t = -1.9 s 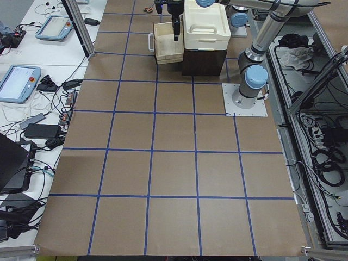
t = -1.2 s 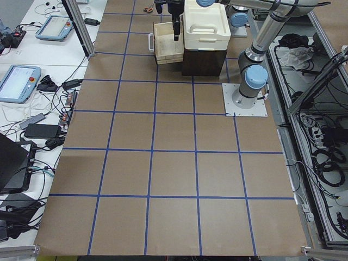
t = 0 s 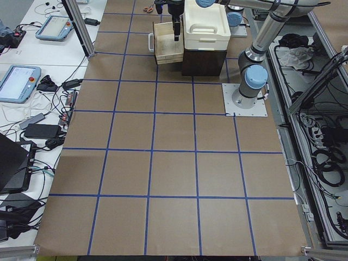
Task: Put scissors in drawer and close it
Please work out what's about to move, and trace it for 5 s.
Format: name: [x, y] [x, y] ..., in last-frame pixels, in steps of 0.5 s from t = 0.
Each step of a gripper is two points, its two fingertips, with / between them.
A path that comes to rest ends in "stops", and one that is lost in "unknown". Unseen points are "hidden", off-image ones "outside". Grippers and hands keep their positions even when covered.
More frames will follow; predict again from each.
robot's right gripper: outside outside outside outside [155, 1]/outside [155, 5]/[145, 3] [155, 6]/[145, 4] [155, 6]/[146, 4] [155, 6]/[147, 4] [154, 6]/[148, 5] [153, 3]/[150, 3]

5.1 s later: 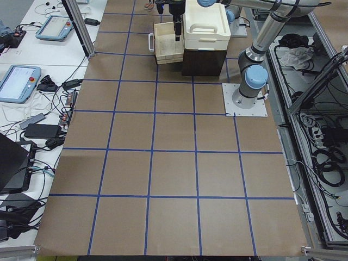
orange-handled scissors: [150, 5] hidden hidden [159, 17] [162, 24] [167, 34] [169, 42] [168, 46] stops
robot's right gripper: [153, 1]/[150, 0] outside outside [160, 11]/[156, 11] [168, 26]/[163, 26] [171, 35]/[167, 35] [171, 39]/[167, 39] [174, 34]/[162, 32] [167, 19]/[157, 12] [164, 7]/outside [162, 1]/outside

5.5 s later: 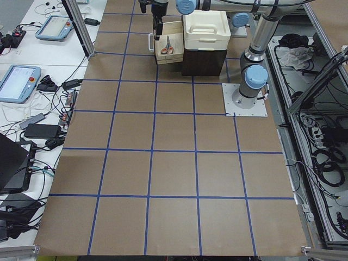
wooden drawer with white handle: [169, 42] [169, 42] [169, 42] [169, 42] [169, 42] [175, 42] [183, 41] [189, 41] [193, 40] [196, 40] [196, 40]
robot's left gripper: [157, 41]/[155, 31] [145, 39]/[142, 30] [136, 44]/[134, 34] [136, 49]/[136, 41] [141, 53]/[141, 45] [150, 49]/[150, 41] [161, 44]/[161, 37] [170, 46]/[169, 39] [175, 46]/[175, 39] [168, 43]/[168, 35] [164, 30]/[164, 21]

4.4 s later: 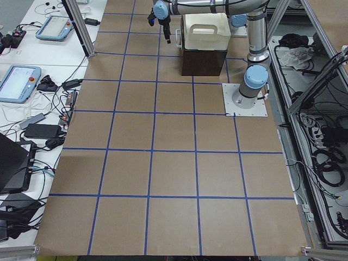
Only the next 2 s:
robot's left gripper: [170, 44]/[170, 36] [163, 31]/[163, 23] [169, 31]/[169, 21] [168, 36]/[167, 24] [168, 37]/[167, 26]

